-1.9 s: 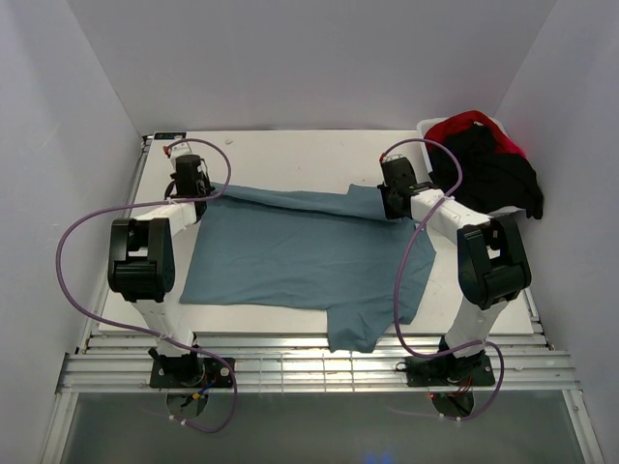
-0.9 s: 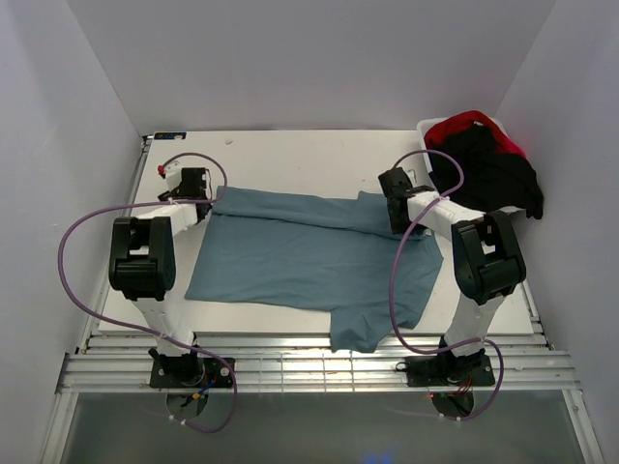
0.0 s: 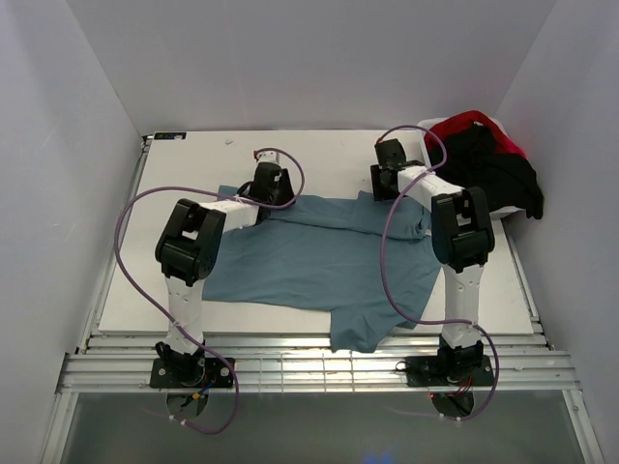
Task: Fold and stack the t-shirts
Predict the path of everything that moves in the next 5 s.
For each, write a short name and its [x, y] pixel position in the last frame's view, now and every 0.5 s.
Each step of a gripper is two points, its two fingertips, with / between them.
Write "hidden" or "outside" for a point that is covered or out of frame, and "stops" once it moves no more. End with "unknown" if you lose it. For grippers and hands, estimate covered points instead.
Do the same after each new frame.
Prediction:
robot's left gripper: [279, 197]/[293, 194] [265, 201]/[280, 199] [307, 177]/[323, 176] [315, 186]/[331, 186] [318, 193]/[334, 193] [326, 198]/[342, 198] [335, 203]/[351, 204] [336, 210]/[352, 212] [340, 215]/[355, 217] stops
robot's right gripper: [382, 198]/[397, 196] [389, 197]/[390, 197] [393, 196]/[394, 196] [390, 205]/[390, 205] [382, 237]/[382, 237] [388, 272]/[391, 271] [375, 262]/[391, 258] [374, 250]/[383, 248] [382, 245]/[386, 245] [381, 249]/[388, 248] [386, 255]/[386, 255]

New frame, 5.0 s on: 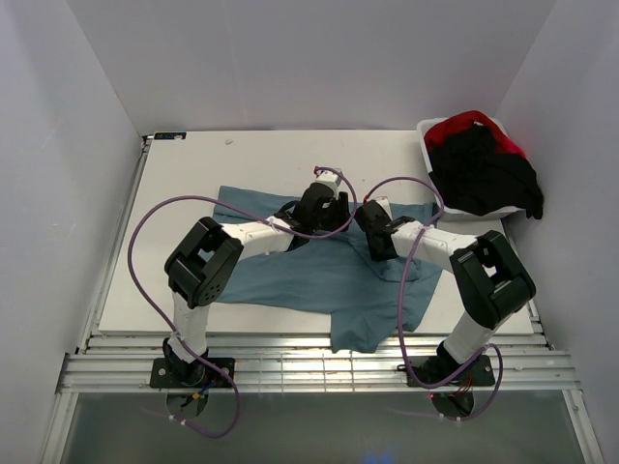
robot's left gripper: [336, 217]/[351, 219] [336, 216]/[351, 219] [331, 221]/[349, 223] [330, 221]/[347, 223] [329, 221]/[346, 224] [328, 220]/[345, 223] [328, 220]/[346, 223] [328, 217]/[346, 220] [327, 218]/[345, 221] [309, 211]/[327, 213] [245, 195]/[262, 191]
robot's right gripper: [386, 255]/[386, 255] [387, 245]/[387, 245] [378, 253]/[392, 251] [381, 252]/[391, 252] [383, 253]/[384, 253] [379, 251]/[379, 251] [366, 275]/[366, 275] [357, 287]/[358, 286] [346, 287]/[349, 286] [360, 256]/[362, 256] [390, 233]/[390, 233]

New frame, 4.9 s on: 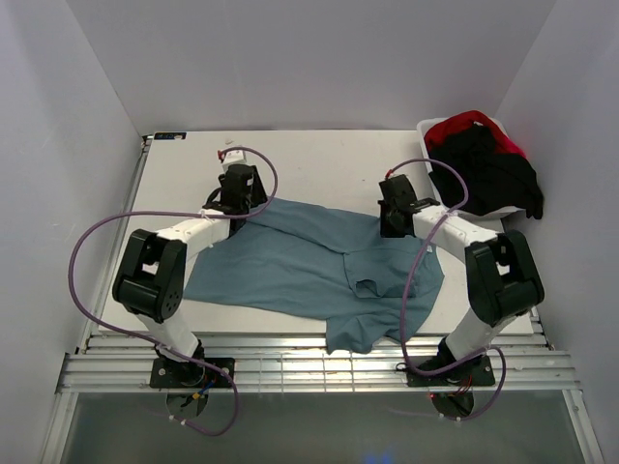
blue-grey t-shirt: [316, 266] [316, 261] [316, 255] [318, 249] stops
robot's left gripper: [244, 194]/[261, 190] [246, 209]/[260, 206] [223, 211]/[236, 204] [219, 208]/[232, 202] [194, 202]/[208, 194] [204, 205]/[217, 199] [206, 209]/[216, 204] [210, 208]/[210, 208] [208, 220]/[208, 220] [206, 220]/[210, 218] [198, 220]/[216, 210]
robot's right gripper: [388, 233]/[388, 233] [397, 232]/[397, 232] [385, 207]/[385, 207] [384, 191]/[384, 191] stops

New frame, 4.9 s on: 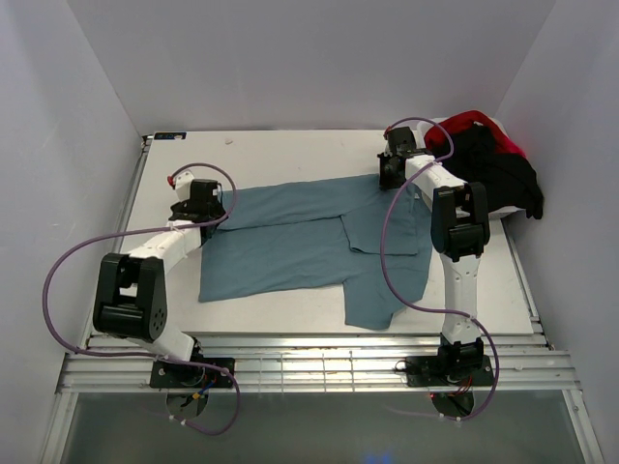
blue-grey t-shirt: [319, 246] [319, 246] [317, 242] [313, 231] stops
robot's left gripper: [197, 226]/[215, 215] [216, 206]/[216, 206] [218, 200]/[218, 200] [215, 188]/[215, 188] [198, 155]/[220, 145] [204, 229]/[223, 219] [194, 263]/[212, 252] [191, 273]/[206, 262] [193, 273]/[205, 264] [196, 271]/[202, 267] [199, 268]/[199, 268]
robot's right gripper: [383, 189]/[385, 189] [383, 189]/[385, 189] [383, 189]/[384, 189] [379, 183]/[381, 183] [381, 159]/[406, 158] [382, 235]/[405, 234] [372, 258]/[394, 256] [373, 266]/[395, 263] [376, 288]/[398, 285] [381, 294]/[393, 293] [381, 286]/[381, 286]

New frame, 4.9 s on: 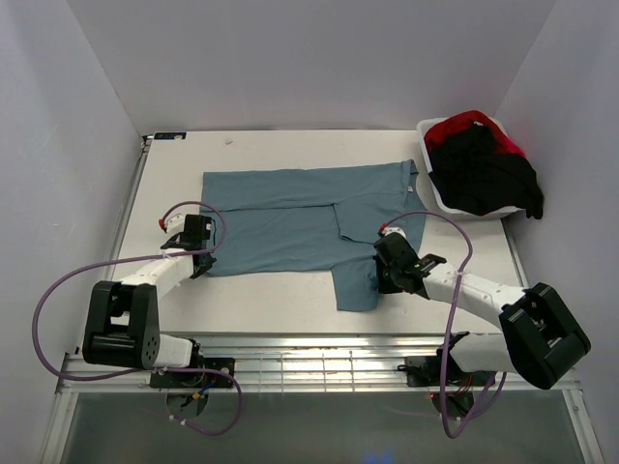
blue-grey t-shirt: [312, 228] [313, 220] [310, 209] [309, 204] [308, 201] [308, 199] stops
robot's left gripper: [199, 269]/[199, 269] [199, 240]/[199, 240] [207, 226]/[207, 226] [203, 212]/[203, 212] [199, 210]/[199, 210] [197, 205]/[197, 205] [202, 207]/[202, 207] [201, 205]/[201, 205] [168, 172]/[183, 160] [261, 192]/[261, 192] [311, 206]/[311, 206]
robot's right gripper: [381, 286]/[381, 286] [379, 254]/[379, 254] [375, 216]/[375, 216] [372, 203]/[372, 203] [379, 203]/[379, 203] [383, 195]/[383, 195] [381, 196]/[381, 196] [382, 196]/[382, 196] [382, 190]/[393, 189] [385, 184]/[407, 181] [373, 220]/[391, 218]

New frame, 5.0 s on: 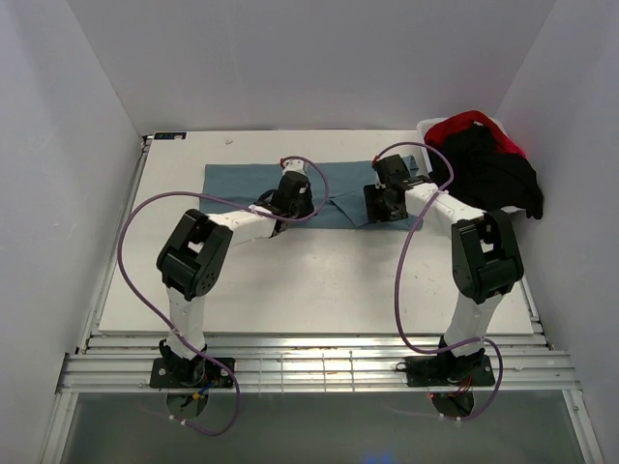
robot's left gripper: [312, 207]/[312, 207] [311, 212]/[311, 212] [312, 212]/[312, 212] [320, 216]/[320, 216] [317, 222]/[317, 222] [316, 224]/[316, 224] [319, 224]/[319, 224] [353, 199]/[353, 199] [351, 206]/[351, 206] [337, 198]/[337, 198] [334, 200]/[334, 200]
robot's right gripper: [372, 222]/[390, 219] [363, 221]/[379, 219] [366, 220]/[372, 219] [368, 205]/[368, 205] [360, 184]/[360, 184] [356, 168]/[359, 167] [358, 156]/[372, 154] [359, 172]/[366, 171] [362, 184]/[364, 183] [372, 179]/[372, 179] [384, 151]/[398, 149]

